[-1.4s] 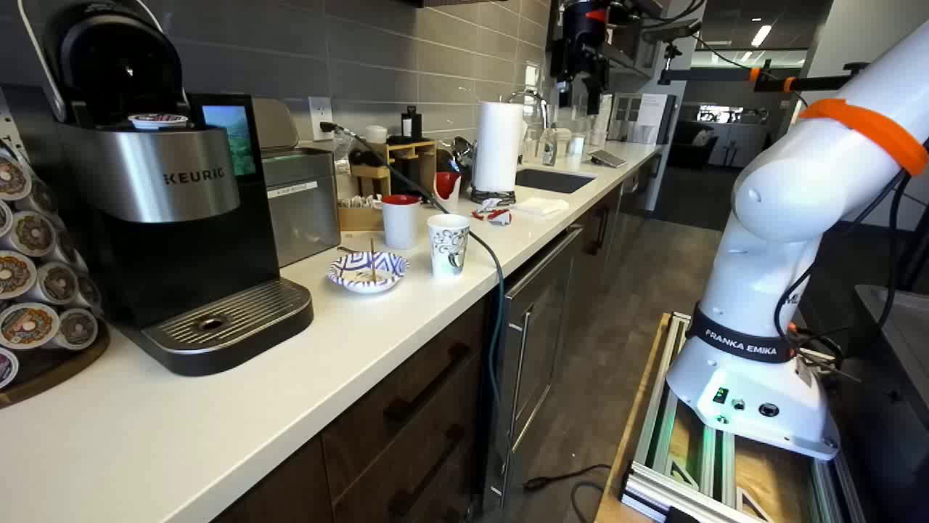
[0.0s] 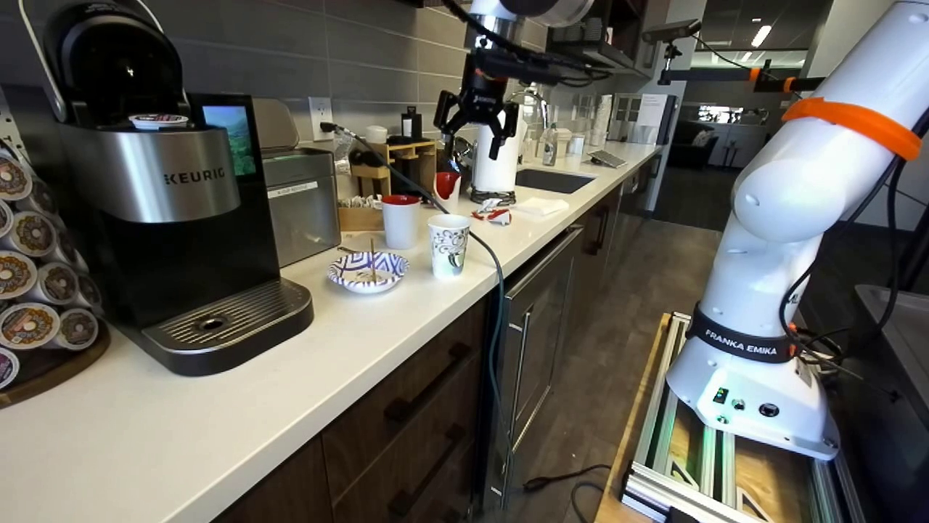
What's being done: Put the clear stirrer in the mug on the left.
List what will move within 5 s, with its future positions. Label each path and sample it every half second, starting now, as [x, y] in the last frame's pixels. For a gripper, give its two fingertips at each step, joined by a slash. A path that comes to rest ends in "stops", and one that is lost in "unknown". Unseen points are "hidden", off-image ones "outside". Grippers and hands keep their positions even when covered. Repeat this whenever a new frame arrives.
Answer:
gripper: [491, 160]/[450, 158] [470, 196]/[427, 200] [446, 190]/[402, 186] [432, 209]/[389, 204] [406, 227]/[363, 222] [440, 211]/[397, 216] [454, 197]/[411, 204] [418, 203]/[374, 205] [400, 232]/[358, 235] [387, 241]/[362, 242] [377, 243]/[375, 243]

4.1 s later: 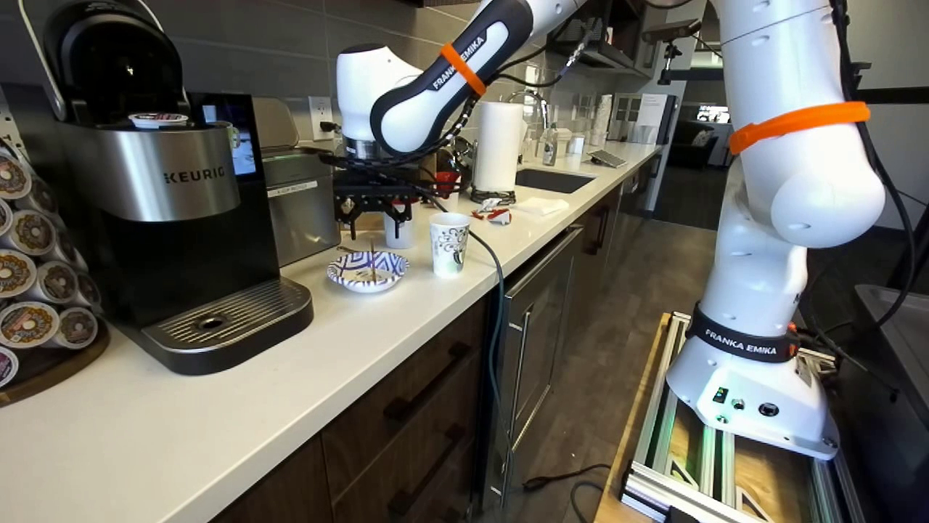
thin clear stirrer: [372, 260] [370, 260] [369, 260] [375, 203] [383, 170] [398, 178] [412, 196] [408, 206] stops
gripper: [395, 235]/[356, 237] [386, 243]/[367, 243] [374, 241]/[373, 241] [372, 192]/[370, 192] [377, 127]/[376, 127] [404, 112]/[402, 111] [420, 132]/[418, 132] [411, 137]/[409, 137] [429, 140]/[405, 137] [440, 112]/[400, 98] [459, 109]/[419, 84]

